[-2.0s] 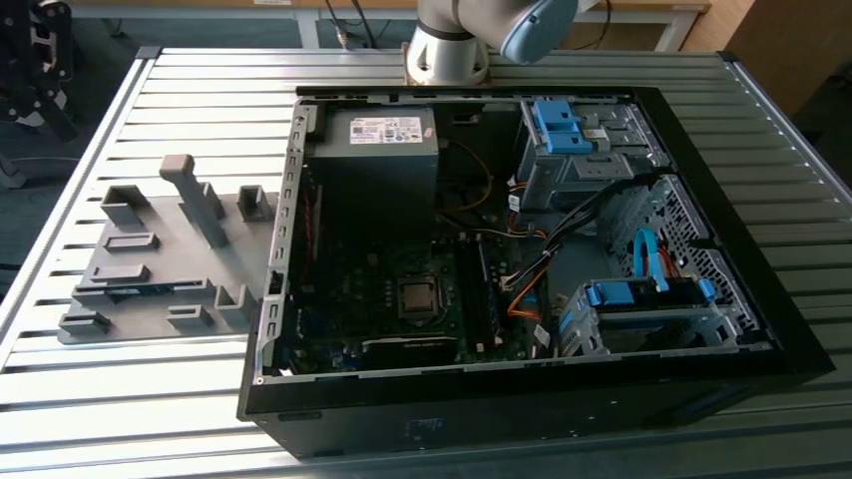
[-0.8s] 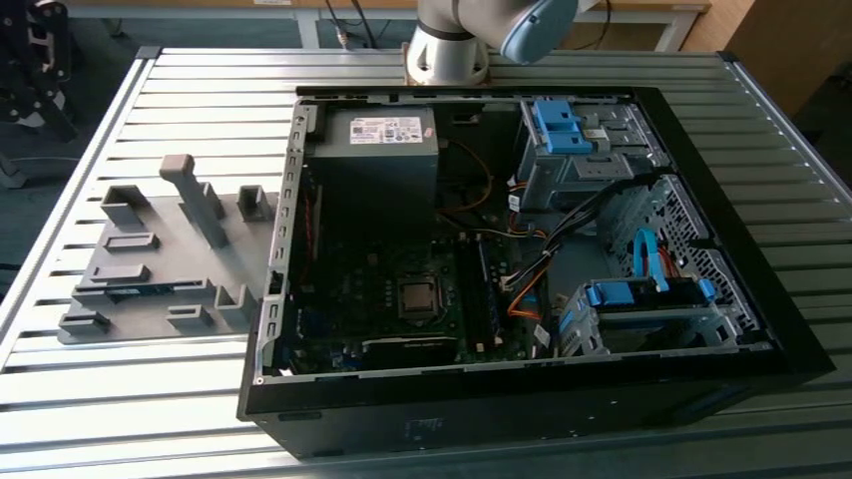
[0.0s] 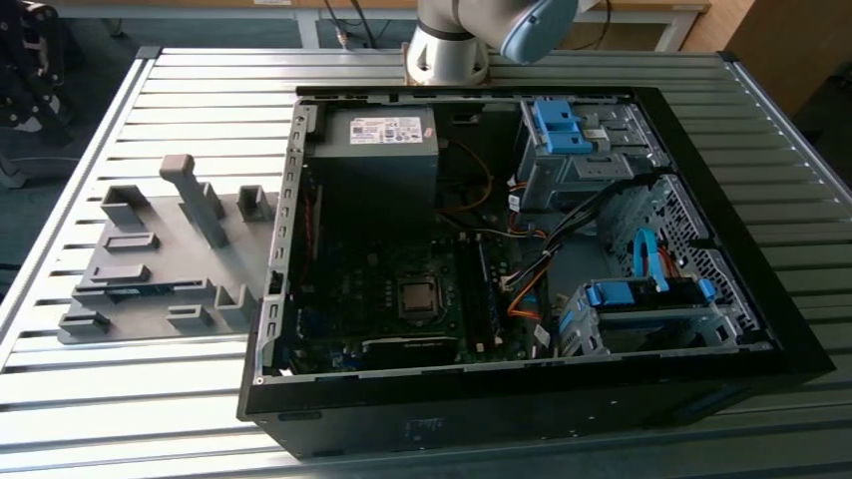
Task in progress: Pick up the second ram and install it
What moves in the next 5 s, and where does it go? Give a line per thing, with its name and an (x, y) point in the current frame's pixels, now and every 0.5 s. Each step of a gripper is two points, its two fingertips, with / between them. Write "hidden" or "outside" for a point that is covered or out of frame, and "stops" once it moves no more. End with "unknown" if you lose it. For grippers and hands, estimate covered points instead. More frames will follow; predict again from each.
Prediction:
gripper: (62, 143)/(62, 144) (61, 147)/(54, 156) (67, 146)/(51, 167) (65, 153)/(46, 179) (65, 159)/(46, 186) (66, 176)/(47, 203) (70, 186)/(52, 213) (75, 193)/(58, 220) (81, 199)/(64, 226) (85, 205)/(69, 232) (88, 209)/(73, 236)

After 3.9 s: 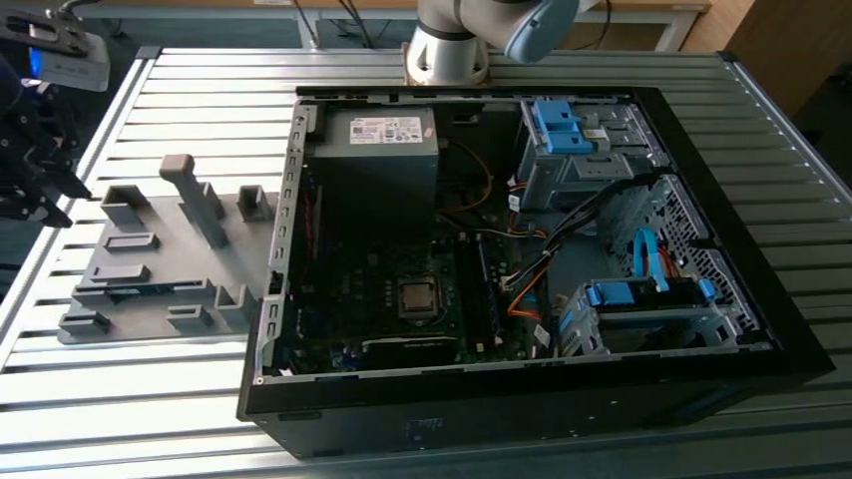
gripper: (80, 198)/(63, 225) (84, 205)/(68, 231) (88, 209)/(72, 235) (91, 213)/(76, 239) (91, 212)/(76, 239) (91, 212)/(76, 239) (93, 215)/(78, 242) (97, 222)/(83, 248) (101, 230)/(87, 256) (105, 235)/(92, 261) (109, 239)/(96, 265)

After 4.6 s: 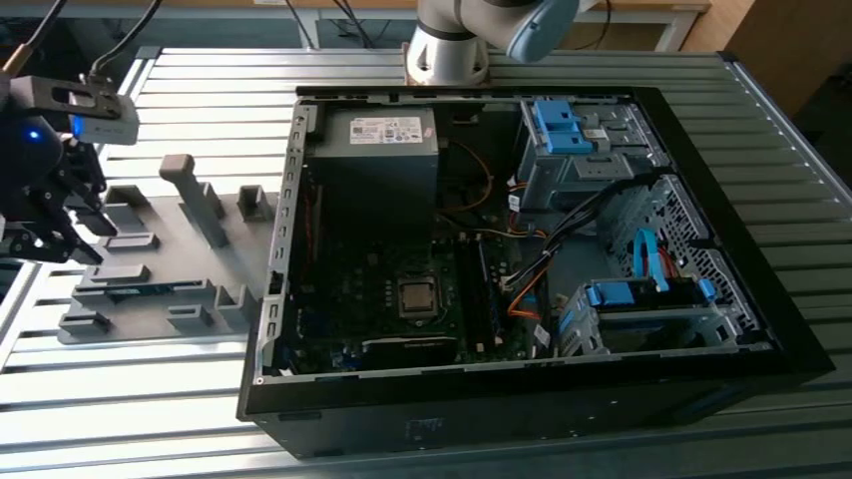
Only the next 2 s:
gripper: (106, 236)/(93, 262) (110, 239)/(97, 265) (113, 243)/(101, 269) (118, 247)/(106, 273) (121, 251)/(110, 277)

